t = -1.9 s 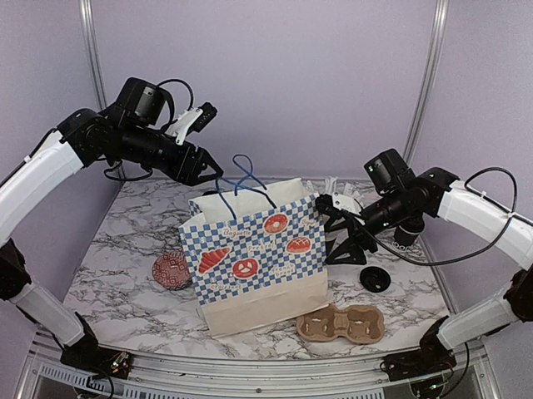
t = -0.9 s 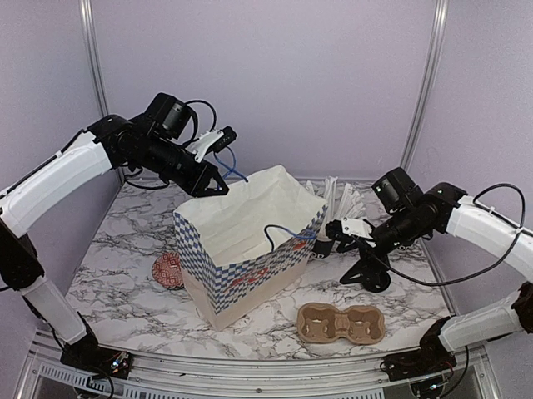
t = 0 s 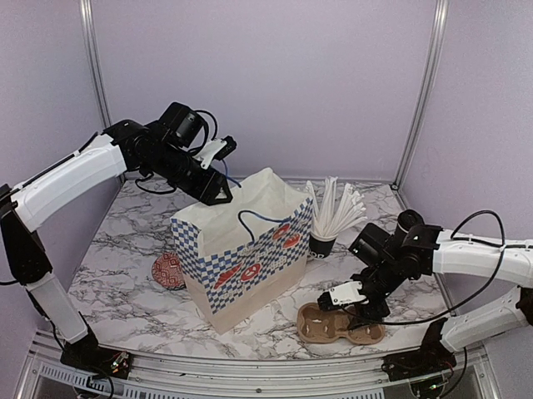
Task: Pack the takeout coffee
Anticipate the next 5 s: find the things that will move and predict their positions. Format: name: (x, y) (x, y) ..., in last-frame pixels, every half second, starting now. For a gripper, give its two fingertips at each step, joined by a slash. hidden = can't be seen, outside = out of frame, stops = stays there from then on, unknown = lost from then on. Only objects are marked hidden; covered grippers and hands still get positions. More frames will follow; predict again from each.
blue checkered paper bag: (243, 249) (243, 249) (243, 249) (243, 249) (243, 249) (244, 249) (258, 258) (268, 268) (276, 277) stops
brown cardboard cup carrier: (341, 324) (340, 321) (339, 317) (339, 316) (337, 309) (327, 260) (314, 190) (292, 193) (269, 236) (273, 256) (272, 280)
robot's left gripper: (217, 193)/(230, 200) (212, 194)/(226, 201) (211, 195)/(226, 202) (211, 195)/(226, 202) (213, 196)/(225, 202) (227, 200)/(228, 200) (238, 207)/(238, 207) (256, 218)/(256, 219) (244, 201)/(253, 217) (181, 172)/(203, 193) (151, 168)/(182, 185)
robot's right gripper: (349, 328)/(343, 307) (347, 333)/(341, 316) (344, 321)/(341, 309) (344, 323)/(341, 307) (341, 313)/(340, 303) (336, 262)/(333, 251) (343, 173)/(340, 159) (292, 211)/(285, 197) (281, 243)/(276, 232) (283, 258)/(278, 248) (276, 283)/(272, 273)

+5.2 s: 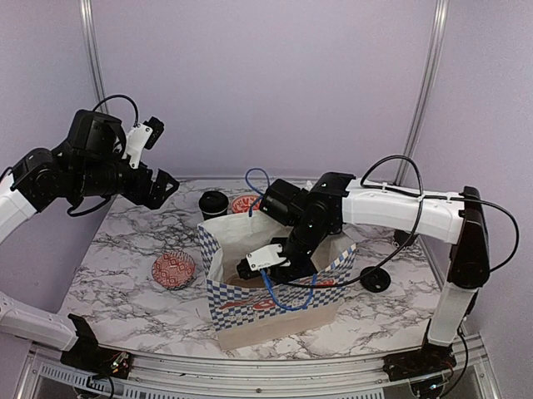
brown cardboard cup carrier: (273, 290) (275, 305) hidden hidden hidden hidden hidden hidden hidden hidden hidden
black lidded coffee cup: (408, 229) (408, 229) (408, 229) (408, 229) (408, 229) (408, 229) (408, 229) (408, 230) (408, 230) (406, 230) (397, 227)
robot's right gripper: (279, 291)/(274, 281) (284, 307)/(276, 288) (284, 260)/(273, 231) (364, 179)/(371, 151) (404, 200)/(424, 186) (403, 221)/(421, 210) (405, 222)/(422, 212) (404, 221)/(419, 213) (404, 223)/(419, 214) (403, 225)/(416, 218) (396, 223)/(409, 217)

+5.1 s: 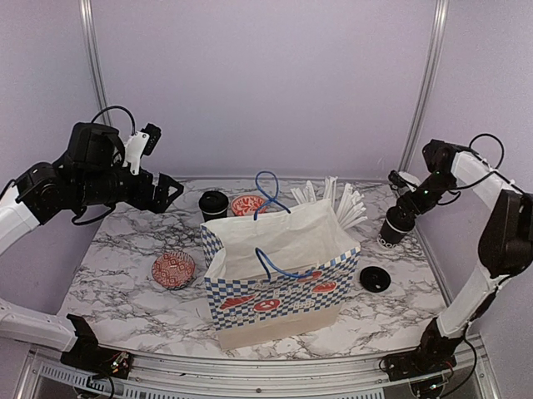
blue checkered paper bag: (277, 274) (277, 274) (277, 274) (277, 274) (275, 278) (271, 274) (281, 287) (291, 298) (301, 299) (299, 297) (285, 283)
brown cardboard cup carrier: hidden hidden hidden hidden hidden (269, 298) (282, 305) (291, 318) hidden hidden hidden
black lidded coffee cup: (396, 227) (364, 147) (323, 201) (289, 230) (280, 248) (286, 278) (294, 296) hidden hidden hidden hidden
robot's left gripper: (151, 178)/(182, 189) (211, 181)/(229, 196) (233, 206)/(247, 220) (242, 216)/(246, 220) (243, 219)/(243, 219) (237, 211)/(238, 213) (223, 167)/(238, 187) (227, 202)/(243, 217) (273, 176)/(280, 198) (314, 210)/(316, 229) (322, 227)/(322, 228)
robot's right gripper: (394, 221)/(407, 213) (382, 151)/(390, 137) (359, 196)/(349, 165) (304, 238)/(294, 208) (292, 251)/(279, 221) (297, 282)/(282, 249) (322, 315)/(303, 282) (331, 321)/(311, 289) (326, 309)/(307, 277) stops

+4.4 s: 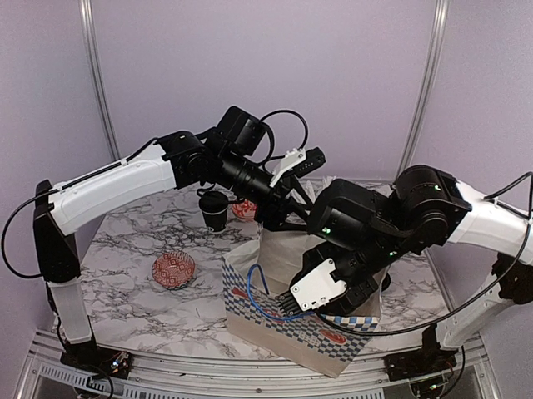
blue checkered paper bag: (301, 299) (287, 285) (273, 271) (260, 267) (243, 261) (240, 259) (247, 260) (254, 262) (263, 282) (278, 309) (280, 318)
brown cardboard cup carrier: hidden hidden (266, 284) (265, 287) (238, 282) (231, 280) (238, 281) (245, 282) (257, 294) (262, 304) (264, 310)
robot's left gripper: (311, 208)/(313, 227) (323, 226)/(323, 231) (281, 206)/(281, 206) (258, 204)/(258, 204) (232, 184)/(232, 184) (238, 191)/(238, 191) (242, 188)/(242, 188) (244, 196)/(248, 200) (215, 162)/(234, 187) (201, 190)/(225, 203) (230, 223)/(246, 235)
robot's right gripper: (325, 307)/(306, 274) (325, 307)/(306, 274) (308, 297)/(290, 262) (302, 302)/(284, 268) (299, 301)/(281, 267) (298, 282)/(284, 247) (298, 259)/(287, 223) (302, 273)/(290, 238) (323, 311)/(305, 280) (330, 316)/(311, 286) (327, 315)/(310, 286)

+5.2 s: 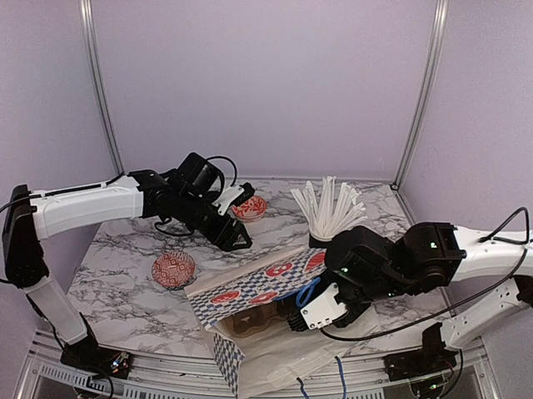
blue checkered paper bag: (280, 318) (279, 315) (279, 312) (278, 309) (277, 303) (274, 300) (269, 304) (269, 309) (267, 298) (261, 282) (261, 279)
brown cardboard cup carrier: (264, 310) (262, 309) (261, 309) (261, 309) (264, 309) (270, 311) (279, 315) (285, 315) (287, 315) hidden hidden
black lidded coffee cup: (305, 304) (296, 303) (294, 304) (293, 303) (291, 297) (288, 294) (288, 299) (290, 305) (286, 301) (281, 298) hidden
robot's left gripper: (235, 234)/(250, 246) (235, 242)/(250, 254) (235, 243)/(250, 255) (235, 249)/(250, 260) (236, 252)/(251, 263) (219, 235)/(235, 245) (209, 222)/(226, 231) (205, 218)/(223, 227) (197, 180)/(214, 189) (208, 183)/(220, 199) (200, 182)/(217, 199)
robot's right gripper: (321, 311)/(306, 281) (312, 306)/(299, 276) (315, 310)/(301, 281) (311, 308)/(297, 281) (308, 306)/(294, 278) (301, 302)/(287, 274) (301, 303)/(287, 277) (300, 307)/(286, 282) (295, 305)/(281, 280) (292, 294)/(274, 258) (294, 288)/(275, 252)

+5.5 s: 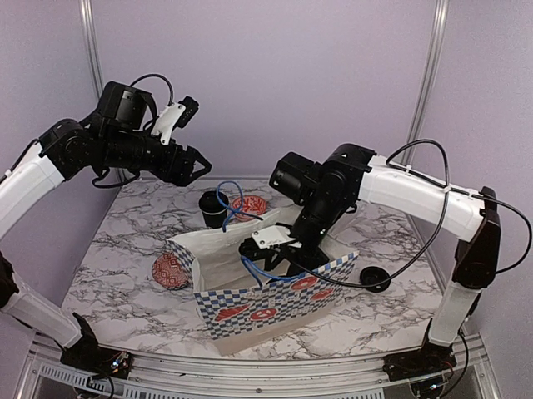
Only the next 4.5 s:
blue checkered paper bag: (262, 280) (266, 278) (280, 274) (277, 276) (273, 277) (270, 271) (273, 263) (270, 259) stops
robot's left gripper: (185, 156)/(209, 168) (173, 155)/(199, 163) (219, 171)/(233, 186) (252, 197)/(263, 214) (267, 215)/(267, 215) (258, 222)/(258, 222) (257, 203)/(260, 208) (211, 155)/(229, 178) (182, 160)/(206, 170) (196, 180)/(219, 190)
robot's right gripper: (284, 294)/(268, 270) (285, 268)/(268, 232) (287, 264)/(279, 241) (291, 263)/(282, 239) (284, 266)/(270, 242) (278, 259)/(269, 242) (307, 229)/(295, 200) (334, 193)/(329, 159) (334, 197)/(336, 169) (330, 202)/(333, 175)

